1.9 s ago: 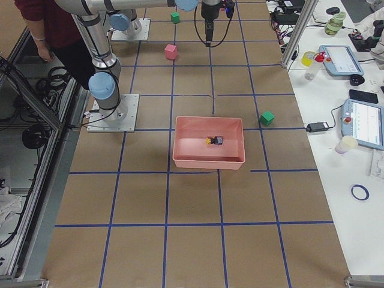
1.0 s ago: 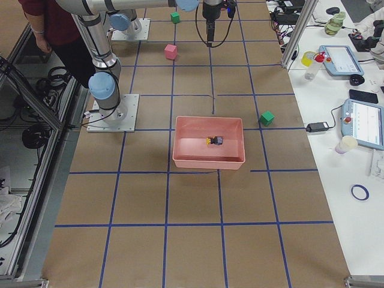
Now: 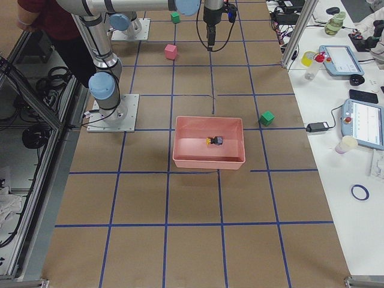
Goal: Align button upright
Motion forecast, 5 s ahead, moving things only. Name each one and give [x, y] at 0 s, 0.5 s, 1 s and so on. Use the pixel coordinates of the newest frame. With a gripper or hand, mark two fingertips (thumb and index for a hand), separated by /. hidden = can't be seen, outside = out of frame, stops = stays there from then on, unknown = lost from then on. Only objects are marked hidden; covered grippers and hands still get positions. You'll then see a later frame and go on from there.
yellow-capped black push button: [215, 141] [215, 141] [215, 141] [215, 141] [215, 141] [215, 141] [215, 142] [215, 142] [220, 139] [227, 122] [233, 97]
hand on the left: [35, 28]/[31, 31] [48, 32]/[44, 37] [50, 21]/[47, 26] [52, 9]/[49, 16] [45, 6]/[41, 11] [44, 11]/[40, 16] [48, 23]/[44, 28] [50, 34]/[46, 38] [37, 30]/[33, 34] [40, 32]/[37, 37] [47, 46]/[44, 51]
robot's right gripper: [209, 40]/[210, 51] [215, 66]/[215, 80] [221, 100]/[222, 115] [218, 124]/[218, 139] [214, 133]/[213, 147] [211, 138]/[211, 152] [207, 139]/[207, 152] [208, 142]/[208, 149] [213, 141]/[213, 147] [215, 126]/[215, 133] [227, 98]/[228, 103]

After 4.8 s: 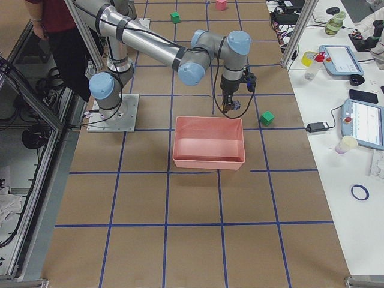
yellow-capped black push button: [233, 105] [233, 79] [231, 66] [226, 61] [223, 58] stops
hand on the left: [47, 35]/[44, 40] [46, 70]/[44, 75] [38, 88]/[35, 93] [25, 96]/[22, 101] [17, 101]/[14, 105] outside outside outside outside outside [25, 157]/[19, 165]
robot's right gripper: [224, 107]/[225, 113] [228, 78]/[228, 83] [224, 63]/[224, 67] [221, 58]/[220, 62] [220, 58]/[218, 62] [218, 57]/[217, 61] [220, 49]/[217, 59] [220, 52]/[217, 62] [213, 49]/[210, 60] [206, 41]/[202, 53] [203, 43]/[202, 54]

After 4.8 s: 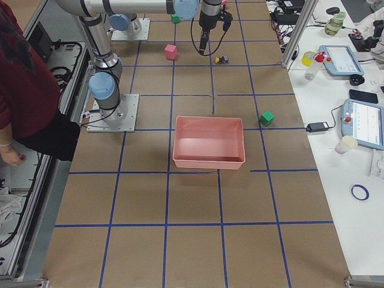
robot's left gripper: outside outside outside outside outside outside/[178, 0] [180, 2]/[180, 9] [185, 16]/[185, 24] [195, 19]/[194, 27] [200, 16]/[200, 23] [197, 27]/[200, 34]
robot's right gripper: [204, 42]/[201, 53] [202, 47]/[201, 58] [202, 48]/[201, 60] [202, 48]/[200, 60] [201, 49]/[200, 60] [201, 49]/[200, 61] [202, 49]/[200, 61] [202, 50]/[201, 62] [202, 50]/[201, 61] [205, 49]/[204, 60] [206, 47]/[205, 59]

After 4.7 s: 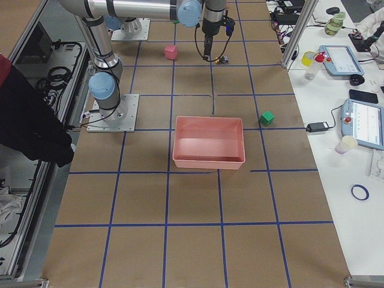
robot's left gripper: [199, 19]/[200, 26] [198, 31]/[202, 38] [204, 42]/[207, 49] [209, 50]/[212, 58] [209, 56]/[211, 64] [213, 56]/[214, 64] [218, 52]/[219, 60] [220, 54]/[222, 62] [220, 56]/[221, 63] [222, 57]/[222, 60] [221, 53]/[222, 56]

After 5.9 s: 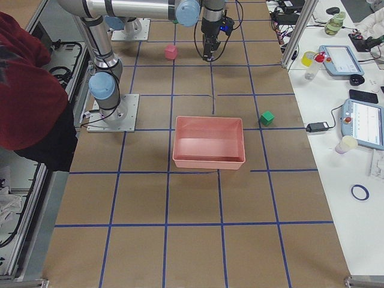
hand on the left: outside outside [20, 104]/[25, 113] [37, 58]/[39, 63] [61, 51]/[62, 57] [84, 46]/[84, 53] outside outside outside outside [74, 37]/[79, 46]
robot's left gripper: [207, 53]/[211, 55] [209, 57]/[214, 59] [209, 57]/[213, 59] [209, 57]/[213, 59] [210, 44]/[219, 49] [205, 10]/[209, 17] outside outside outside outside outside

